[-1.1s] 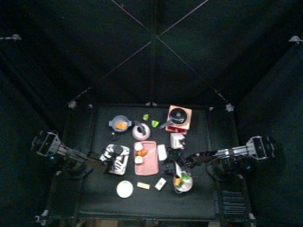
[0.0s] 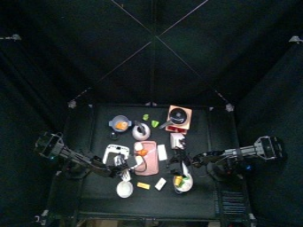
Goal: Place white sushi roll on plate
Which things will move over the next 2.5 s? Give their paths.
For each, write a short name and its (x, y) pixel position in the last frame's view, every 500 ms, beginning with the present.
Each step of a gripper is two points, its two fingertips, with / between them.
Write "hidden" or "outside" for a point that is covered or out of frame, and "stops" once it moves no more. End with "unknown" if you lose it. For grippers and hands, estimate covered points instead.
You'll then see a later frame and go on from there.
robot's left gripper: (132, 163)/(135, 172) (144, 162)/(145, 172) (146, 163)/(145, 172) (147, 161)/(147, 171) (148, 160)/(148, 171) (150, 159)/(150, 170)

